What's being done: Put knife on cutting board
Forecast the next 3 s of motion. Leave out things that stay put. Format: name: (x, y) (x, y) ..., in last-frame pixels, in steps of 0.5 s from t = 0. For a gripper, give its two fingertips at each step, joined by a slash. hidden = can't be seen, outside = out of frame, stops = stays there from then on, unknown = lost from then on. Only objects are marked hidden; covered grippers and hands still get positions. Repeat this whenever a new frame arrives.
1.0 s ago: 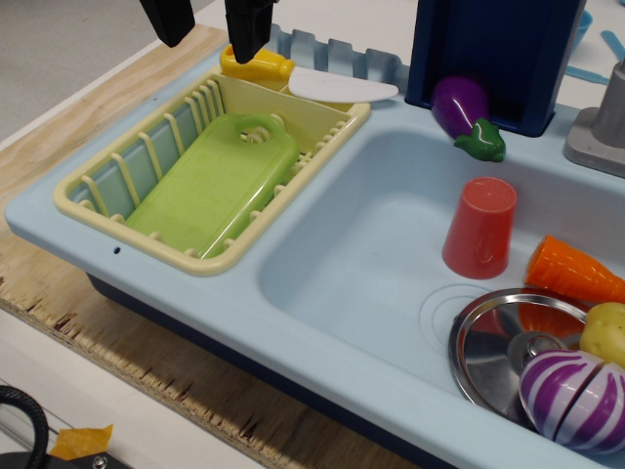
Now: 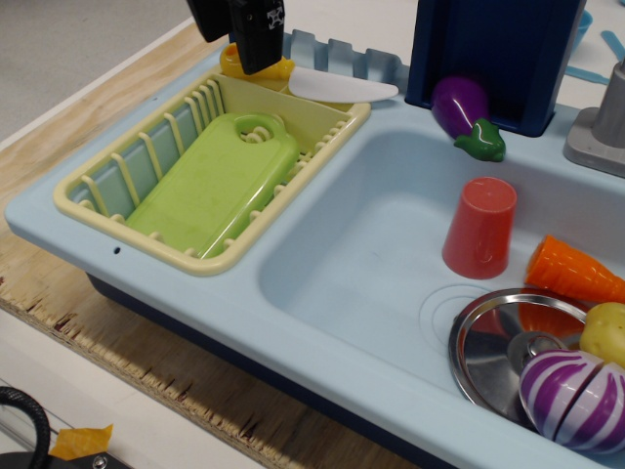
toy knife with yellow handle: (305, 78) (305, 78) (303, 78) (297, 76) (272, 54) (260, 73) (254, 94)
black robot gripper: (257, 71)/(213, 40) (275, 65)/(241, 33) (281, 78)/(253, 45) (279, 91)/(257, 60) (273, 89)/(256, 69) (264, 93)/(247, 78) (261, 111)/(237, 98)

